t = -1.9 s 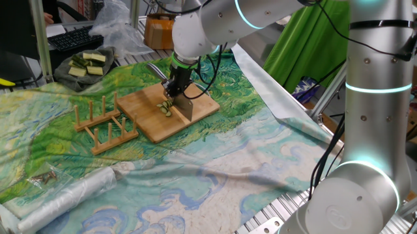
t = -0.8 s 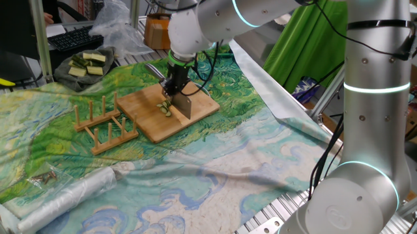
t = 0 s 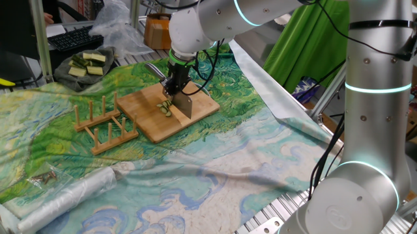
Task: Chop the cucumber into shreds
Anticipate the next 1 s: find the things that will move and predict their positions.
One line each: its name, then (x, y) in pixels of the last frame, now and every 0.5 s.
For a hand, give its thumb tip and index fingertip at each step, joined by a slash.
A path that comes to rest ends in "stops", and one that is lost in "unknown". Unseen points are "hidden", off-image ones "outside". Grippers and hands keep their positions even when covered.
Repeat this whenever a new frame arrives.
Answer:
human hand: (52, 17)/(53, 23) (52, 17)/(53, 23) (88, 6)/(91, 10)

